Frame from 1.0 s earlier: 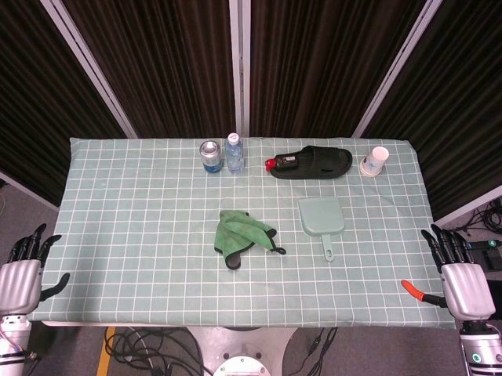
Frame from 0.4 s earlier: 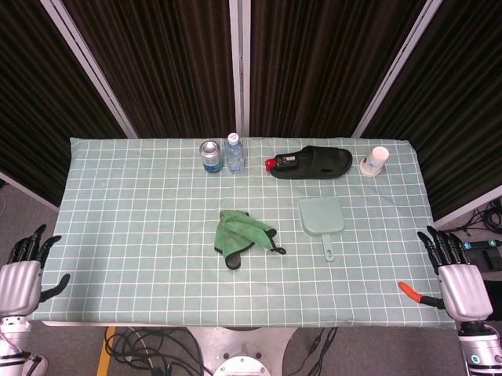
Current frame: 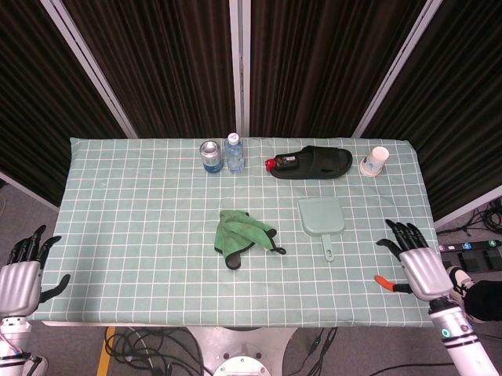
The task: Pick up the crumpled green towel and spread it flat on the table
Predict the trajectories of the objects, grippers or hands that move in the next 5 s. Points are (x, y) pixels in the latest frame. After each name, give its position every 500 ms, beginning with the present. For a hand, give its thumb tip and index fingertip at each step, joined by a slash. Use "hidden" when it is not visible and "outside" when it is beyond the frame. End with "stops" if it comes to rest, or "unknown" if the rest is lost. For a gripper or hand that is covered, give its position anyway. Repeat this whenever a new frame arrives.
green towel with black trim: (243, 236) (243, 236) (243, 236) (240, 236) (237, 237) (234, 237) (229, 235) (221, 227) (209, 214) (205, 209) (201, 209)
left robot hand: (68, 275)/(60, 237) (63, 277)/(54, 239) (60, 277)/(51, 240) (59, 278)/(49, 240) (62, 277)/(53, 238) (72, 271)/(64, 232) (118, 257)/(118, 223) (168, 251)/(170, 219) (187, 250)/(190, 219) (193, 247)/(193, 226) (197, 245)/(193, 228)
right robot hand: (375, 277)/(376, 243) (318, 250)/(310, 223) (282, 243)/(267, 219) (270, 247)/(252, 227) (260, 250)/(243, 233) (253, 247)/(238, 235) (234, 223)/(223, 213) (215, 204)/(207, 196) (205, 192)/(198, 183) (201, 189)/(195, 180) (196, 190)/(190, 182)

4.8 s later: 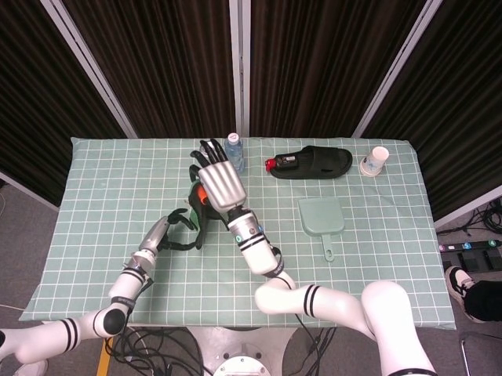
green towel with black trim: (204, 208) (198, 211) (199, 212) (205, 212) (213, 208) (212, 195) (204, 201) (212, 231) (223, 250) (229, 260) (231, 261)
left robot hand: (195, 244)/(193, 229) (200, 248)/(193, 228) (194, 246)/(191, 230) (185, 240)/(183, 233) (171, 219)/(167, 214) (158, 196)/(154, 191) (156, 213)/(152, 209) (161, 256)/(157, 253) (167, 283)/(173, 264) (171, 292)/(185, 258) (152, 273)/(158, 235)
right robot hand: (199, 189)/(194, 180) (191, 192)/(185, 184) (196, 194)/(189, 185) (214, 198)/(206, 188) (234, 193)/(228, 183) (248, 186)/(243, 175) (255, 203)/(249, 194) (263, 242)/(258, 234) (272, 268)/(264, 261) (279, 293)/(264, 263) (299, 288)/(283, 243)

